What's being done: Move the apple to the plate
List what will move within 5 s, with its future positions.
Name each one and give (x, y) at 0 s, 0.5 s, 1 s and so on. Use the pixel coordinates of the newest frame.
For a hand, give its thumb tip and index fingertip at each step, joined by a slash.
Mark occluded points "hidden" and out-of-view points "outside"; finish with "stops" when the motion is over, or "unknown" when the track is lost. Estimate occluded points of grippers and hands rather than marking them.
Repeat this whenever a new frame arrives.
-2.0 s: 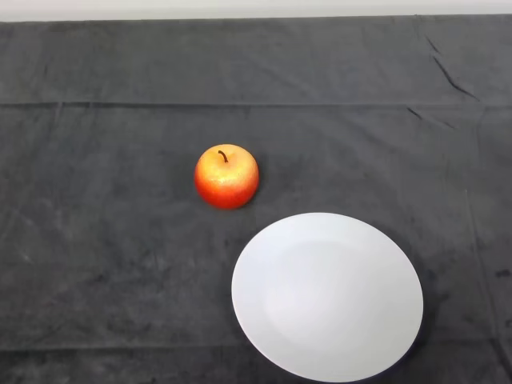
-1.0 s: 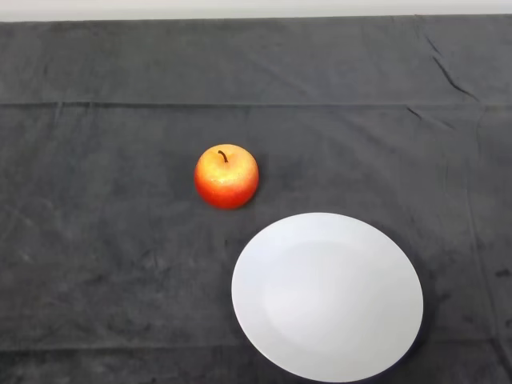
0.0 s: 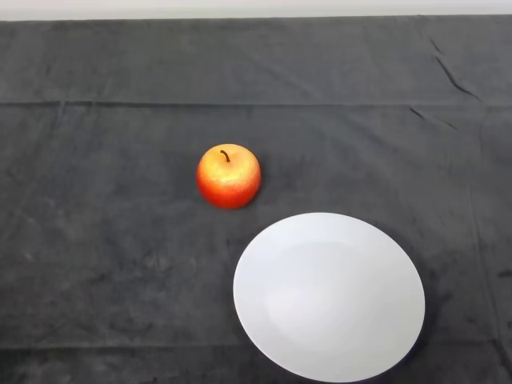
red and yellow apple: (226, 176) (226, 176) (226, 176) (226, 176) (226, 176) (226, 176) (226, 176) (226, 176) (226, 176) (232, 174) (244, 155)
black robot hand: outside outside outside (66, 224)/(0, 76) (137, 207)/(0, 53) (191, 198)/(62, 45) (229, 222)/(129, 73) (259, 209)/(171, 62) (270, 223)/(198, 86) (259, 190)/(254, 146) (271, 173)/(269, 130)

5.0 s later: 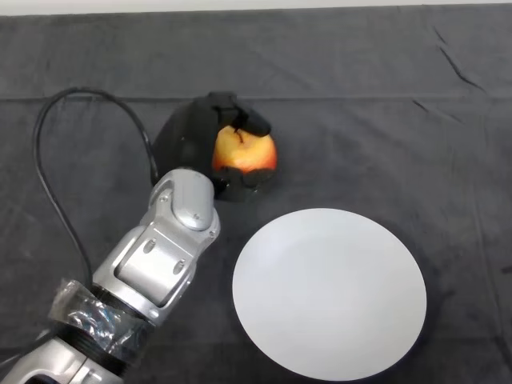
red and yellow apple: (244, 155) (296, 165) (326, 205) (339, 230) (352, 241) (342, 245) (323, 233) (358, 236) (383, 257) (356, 229) (327, 222)
black robot hand: (271, 173)/(269, 130) (321, 192)/(326, 145) (350, 238)/(360, 192) (360, 263)/(374, 220) (370, 278)/(390, 235) (358, 315)/(377, 170) (318, 206)/(288, 28) (207, 166)/(83, 0) (62, 153)/(0, 0) outside outside

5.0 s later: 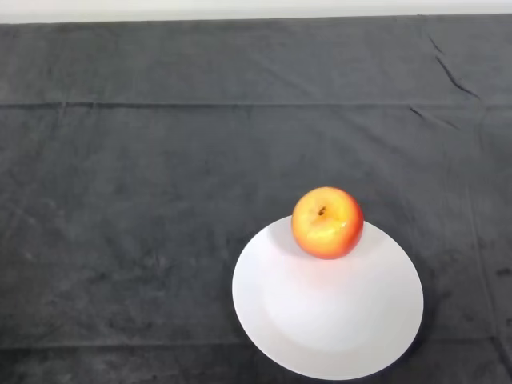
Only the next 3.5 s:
red and yellow apple: (327, 222) (330, 225) (337, 226) (332, 227) (338, 230) stops

